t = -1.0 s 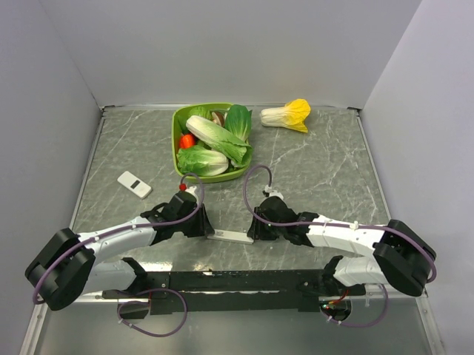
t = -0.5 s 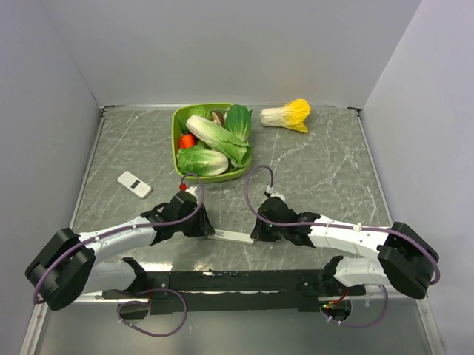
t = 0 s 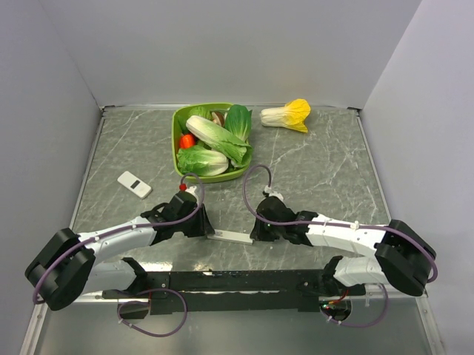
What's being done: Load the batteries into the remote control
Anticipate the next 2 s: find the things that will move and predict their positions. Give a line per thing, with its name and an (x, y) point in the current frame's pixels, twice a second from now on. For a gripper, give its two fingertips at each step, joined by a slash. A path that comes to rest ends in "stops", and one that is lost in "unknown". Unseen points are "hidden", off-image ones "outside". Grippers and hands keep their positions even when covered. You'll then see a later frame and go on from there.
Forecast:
robot's left gripper: (208, 232)/(214, 232) (207, 235)/(212, 234) (208, 237)/(212, 235) (208, 229)/(219, 223) (163, 187)/(180, 175)
robot's right gripper: (251, 236)/(252, 236) (249, 234)/(250, 234) (247, 229)/(249, 230) (247, 216)/(263, 217) (304, 186)/(328, 194)

